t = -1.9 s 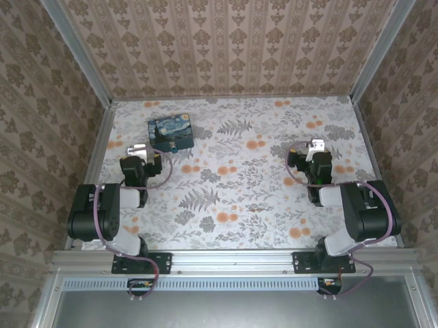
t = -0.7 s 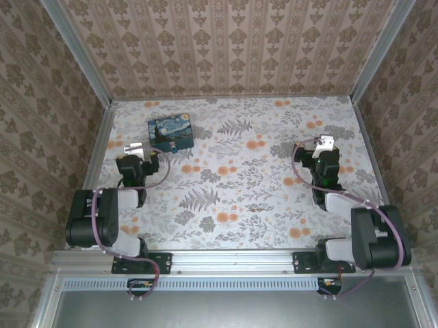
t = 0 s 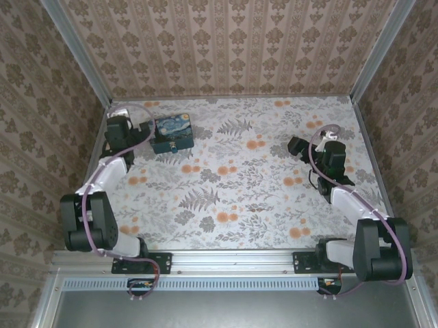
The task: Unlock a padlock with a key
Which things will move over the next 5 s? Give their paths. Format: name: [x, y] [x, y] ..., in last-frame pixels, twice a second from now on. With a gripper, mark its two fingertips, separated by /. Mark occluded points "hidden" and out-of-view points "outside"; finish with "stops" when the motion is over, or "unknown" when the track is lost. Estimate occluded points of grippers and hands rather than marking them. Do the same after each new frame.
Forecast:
blue Starry Night tin box: [171, 133] [171, 133] [179, 136] [212, 150] [229, 162] [234, 164] stops
robot's left gripper: [117, 130]/[141, 124] [129, 129]/[150, 121] [156, 121]/[175, 114] [199, 137]/[219, 134] [209, 151]/[229, 146] [215, 160]/[235, 155] [216, 161]/[235, 155] [216, 163]/[235, 157] [205, 156]/[223, 149] [196, 151]/[214, 143] [197, 151]/[215, 143]
robot's right gripper: [294, 137]/[313, 144] [280, 143]/[295, 150] [275, 147]/[290, 154] [273, 149]/[287, 156] [256, 161]/[270, 168] [251, 161]/[264, 170] [248, 151]/[258, 162] [247, 144]/[257, 156] [254, 146]/[265, 158] [254, 173]/[265, 175] [249, 201]/[261, 196]

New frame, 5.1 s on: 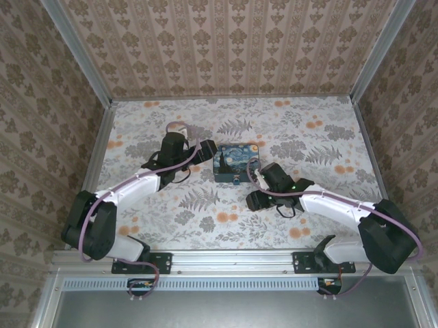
small metal key: [255, 210] hidden hidden hidden hidden hidden hidden hidden hidden hidden [241, 149]
robot's left gripper: [197, 151]/[215, 143] [197, 151]/[214, 143] [196, 153]/[214, 145] [195, 155]/[212, 146] [194, 156]/[211, 147] [193, 155]/[210, 147] [192, 158]/[209, 150] [185, 158]/[204, 150] [189, 155]/[207, 148] [207, 156]/[222, 145] [222, 144]/[223, 127]
robot's right gripper: [248, 200]/[260, 196] [248, 204]/[260, 199] [245, 206]/[257, 202] [244, 216]/[255, 212] [245, 214]/[258, 209] [247, 216]/[257, 212] [249, 214]/[253, 212] [248, 207]/[248, 207] [248, 198]/[249, 198] [249, 175]/[249, 175] [244, 144]/[245, 144]

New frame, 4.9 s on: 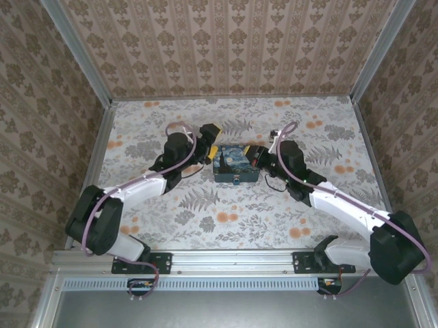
small metal key: [242, 150] [237, 141] [237, 141] [240, 139] [240, 139] [241, 140] [241, 141] [235, 141] [230, 142] [233, 142] [235, 141]
robot's left gripper: [218, 144]/[221, 127] [238, 144]/[235, 129] [244, 139]/[241, 126] [243, 137]/[241, 127] [242, 137]/[240, 130] [242, 135]/[241, 132] [241, 133]/[241, 133] [230, 133]/[230, 133] [229, 132]/[229, 132] [233, 133]/[233, 133] [236, 131]/[236, 131]
robot's right gripper: [246, 147]/[246, 147] [241, 138]/[242, 138] [241, 138]/[241, 138] [243, 135]/[244, 136] [244, 136]/[245, 136] [246, 137]/[246, 137] [246, 137]/[246, 137] [261, 144]/[267, 150] [251, 143]/[256, 147] [241, 140]/[244, 143] [237, 139]/[239, 141]

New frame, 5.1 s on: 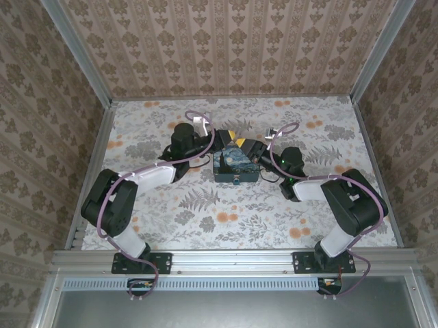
small metal key: [235, 141] [235, 140] [235, 140] [235, 140] [235, 140] [235, 140] [233, 143] [239, 147] [245, 152] [247, 153] [248, 154]
robot's left gripper: [236, 131]/[236, 131] [236, 131]/[236, 131] [236, 131]/[236, 131] [236, 131]/[236, 131] [237, 132]/[237, 132] [237, 132]/[237, 132] [233, 135]/[238, 131] [219, 139]/[231, 134] [229, 183]/[245, 185] [230, 182]/[246, 185] [233, 174]/[248, 177]
robot's right gripper: [237, 139]/[239, 141] [235, 138]/[236, 140] [234, 139]/[235, 140] [234, 139]/[235, 139] [234, 139]/[235, 140] [235, 139]/[235, 139] [236, 143]/[236, 143] [242, 146]/[242, 146] [247, 151]/[247, 151] [250, 155]/[250, 155] [250, 147]/[250, 147]

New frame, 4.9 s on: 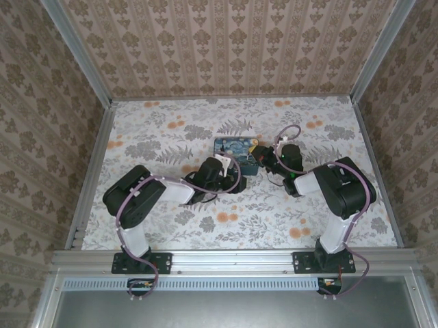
robot's left gripper: [232, 175]/[247, 178] [237, 171]/[251, 175] [231, 170]/[247, 175] [238, 166]/[252, 171] [238, 165]/[252, 169] [240, 166]/[253, 169] [238, 165]/[248, 164] [240, 166]/[249, 165] [242, 169]/[251, 169] [243, 168]/[249, 166] [242, 168]/[246, 167]

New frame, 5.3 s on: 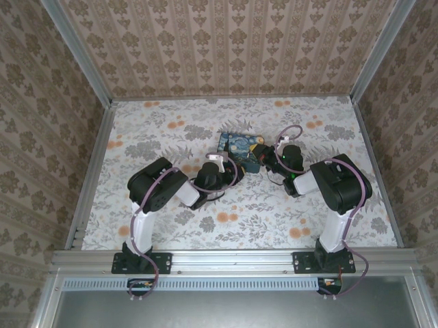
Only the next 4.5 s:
small metal key: [249, 154] [250, 154] [251, 159] [250, 172] [249, 182] [245, 177] [244, 173] [244, 173] stops
robot's left gripper: [243, 168]/[246, 167] [244, 167]/[245, 167] [235, 164]/[236, 164] [236, 162]/[236, 161] [237, 162]/[237, 161] stops
robot's right gripper: [250, 146]/[250, 146] [251, 145]/[251, 146] [256, 156]/[256, 156] [253, 176]/[253, 176] [250, 177]/[250, 177] [247, 173]/[247, 173] [246, 169]/[246, 169] [246, 168]/[246, 169] stops

